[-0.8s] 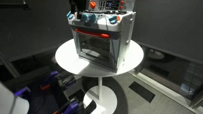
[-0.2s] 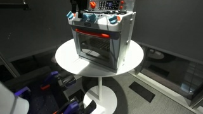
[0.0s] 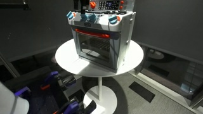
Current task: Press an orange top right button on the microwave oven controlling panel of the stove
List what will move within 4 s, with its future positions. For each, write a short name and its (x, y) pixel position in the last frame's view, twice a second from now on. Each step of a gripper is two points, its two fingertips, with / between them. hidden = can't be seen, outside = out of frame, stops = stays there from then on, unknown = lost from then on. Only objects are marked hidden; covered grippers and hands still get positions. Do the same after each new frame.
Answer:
black robot gripper: (76, 10)/(83, 14) outside outside outside (123, 2)/(125, 3) (125, 4)/(127, 4) (124, 4)/(126, 4) outside outside

